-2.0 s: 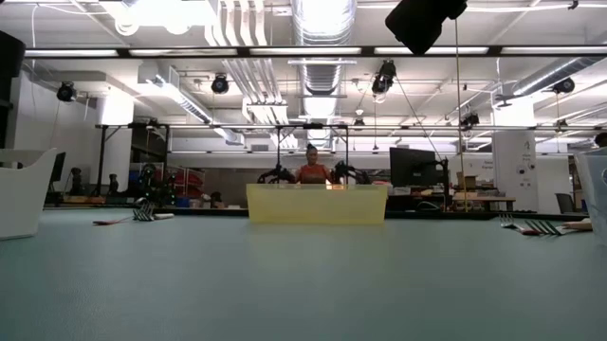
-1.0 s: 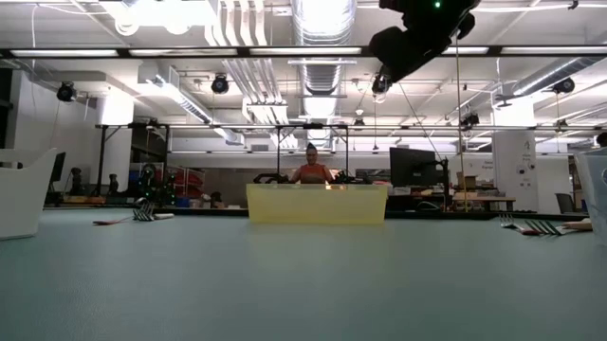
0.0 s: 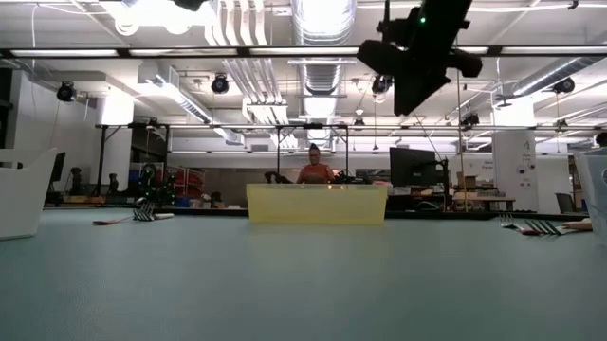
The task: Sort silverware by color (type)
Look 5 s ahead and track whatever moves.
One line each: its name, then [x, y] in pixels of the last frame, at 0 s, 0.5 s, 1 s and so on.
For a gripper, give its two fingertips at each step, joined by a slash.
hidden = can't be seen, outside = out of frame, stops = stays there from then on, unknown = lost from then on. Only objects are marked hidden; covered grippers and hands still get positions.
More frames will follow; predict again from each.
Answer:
robot's left gripper: outside [221, 6]/[220, 4] [214, 9]/[213, 8] [210, 14]/[208, 14] [207, 10]/[206, 9] stops
robot's right gripper: [399, 114]/[404, 114] [427, 144]/[432, 144] [461, 149]/[466, 148] [456, 148]/[462, 147] [497, 168]/[503, 168] [502, 184]/[509, 184] [503, 197]/[512, 197] [506, 209]/[530, 209] [506, 224]/[530, 225] [513, 237]/[528, 237] [507, 231]/[510, 232]

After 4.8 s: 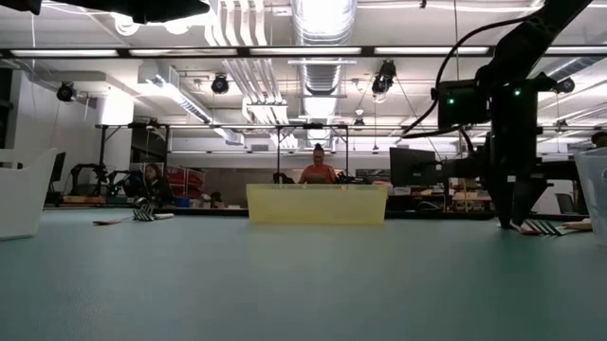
fork with reddish-brown handle: [520, 227] [519, 227] [491, 206] [446, 158] [404, 111] [378, 86] [430, 48] [526, 48] hidden hidden hidden
robot's right gripper: [510, 234]/[517, 234] [502, 229]/[502, 229] [486, 206]/[487, 206] [422, 150]/[422, 150] [389, 122]/[389, 123] [355, 90]/[356, 91] [371, 68]/[372, 69] [529, 49]/[529, 50] outside outside outside

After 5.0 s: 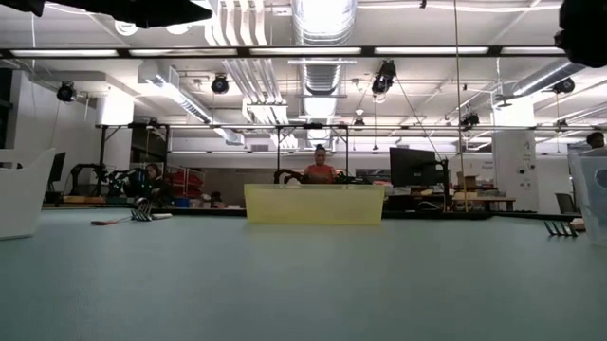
robot's left gripper: [210, 15]/[209, 15] [210, 15]/[209, 15] [210, 15]/[209, 15] [210, 15]/[209, 15] [210, 15]/[209, 15] [210, 15]/[209, 15] [210, 15]/[209, 15] [210, 13]/[209, 13] [207, 34]/[206, 31] [196, 67]/[199, 64] [214, 66]/[217, 63]
robot's right gripper: outside outside outside outside outside outside outside outside [482, 19]/[487, 28] [457, 39]/[463, 43] [451, 62]/[457, 63]

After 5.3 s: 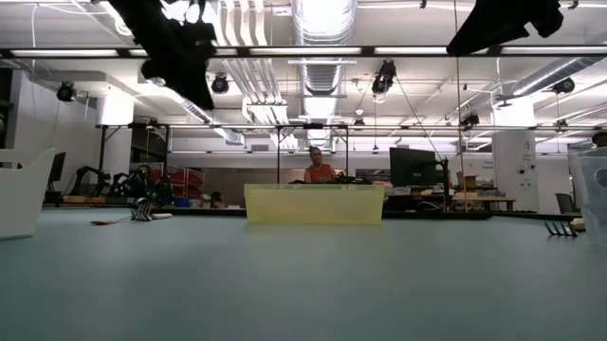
robot's left gripper: [206, 106]/[210, 106] [177, 174]/[182, 175] [162, 201]/[167, 204] [162, 202]/[170, 206] [162, 203]/[171, 206] [162, 212]/[172, 215] [167, 213]/[176, 216] [164, 212]/[173, 215] [164, 214]/[173, 217] [166, 219]/[172, 221] [167, 219]/[172, 221]
robot's right gripper: [448, 54]/[453, 55] [443, 43]/[448, 43] [443, 44]/[448, 44] [444, 45]/[448, 45] [445, 48]/[449, 47] [445, 49]/[450, 48] stops

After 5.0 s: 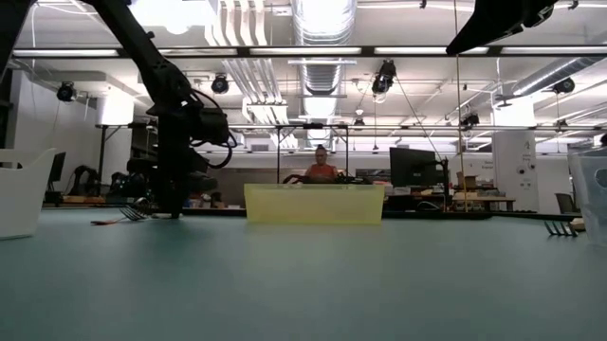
fork with white handle: [152, 214] [149, 214] [149, 211] [154, 208] [176, 176] [220, 97] [237, 29] [235, 8] [241, 4] stops
robot's left gripper: [167, 219]/[172, 221] [170, 219]/[172, 219] [174, 210]/[175, 210] [181, 204]/[181, 204] [196, 171]/[196, 171] [245, 81]/[245, 81] outside outside outside outside outside
robot's right gripper: [448, 53]/[452, 52] [448, 53]/[452, 52] [449, 55]/[453, 54] [450, 56]/[454, 55] [450, 56]/[454, 55] [442, 51]/[447, 51] [380, 11]/[384, 14] outside outside outside outside

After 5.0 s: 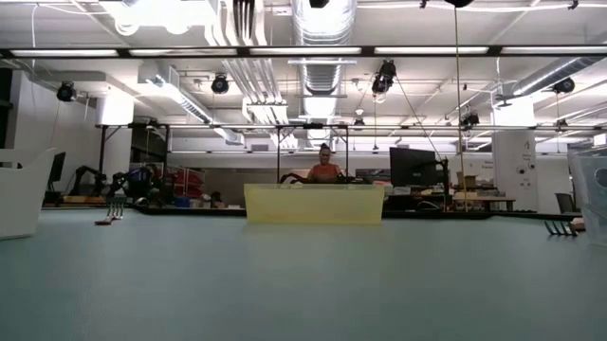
fork with white handle: [244, 5] [247, 15] [209, 30] [144, 47] [76, 53] [33, 69] [26, 77] [28, 83] [37, 123] [40, 145] [40, 148]
robot's right gripper: outside outside outside [129, 10]/[131, 11] [60, 10]/[63, 11] [14, 27]/[18, 28] outside/[2, 47] [8, 67]/[13, 68] [7, 77]/[14, 78] [0, 77]/[23, 79] outside/[20, 82]

